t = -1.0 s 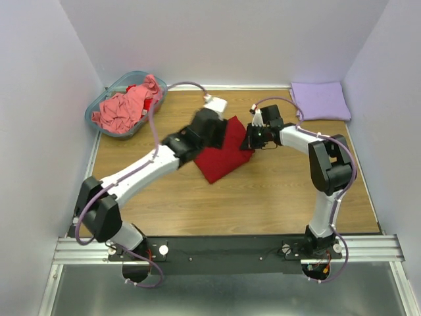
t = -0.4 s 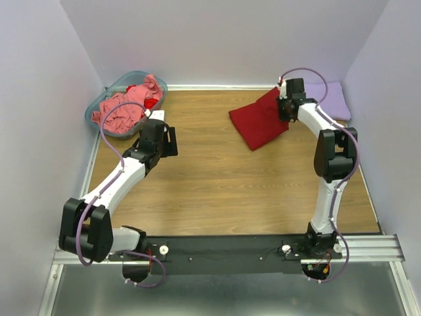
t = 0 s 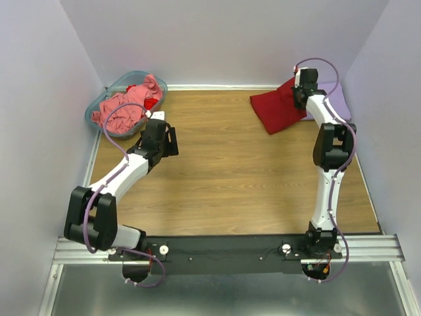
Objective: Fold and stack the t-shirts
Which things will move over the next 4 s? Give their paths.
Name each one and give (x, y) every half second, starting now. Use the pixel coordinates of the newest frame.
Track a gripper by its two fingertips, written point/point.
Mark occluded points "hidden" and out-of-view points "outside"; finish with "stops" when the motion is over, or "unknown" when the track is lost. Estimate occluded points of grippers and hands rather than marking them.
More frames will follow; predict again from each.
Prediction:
folded dark red t-shirt: (280, 107) (297, 96) (310, 94) (317, 96) (320, 99) stops
robot's left gripper: (157, 149)/(174, 147) (157, 151)/(174, 149) (157, 151)/(174, 150) (158, 152)/(174, 151) (158, 152)/(174, 150) (152, 136)/(169, 134) (131, 135)/(151, 130) (112, 151)/(132, 142) (110, 155)/(129, 145)
robot's right gripper: (300, 105)/(300, 105) (316, 92)/(316, 92) (335, 86)/(335, 86) (336, 102)/(336, 102) (338, 102)/(352, 104) (345, 87)/(366, 97) (345, 102)/(367, 114) (322, 131)/(345, 139) (321, 136)/(343, 144)

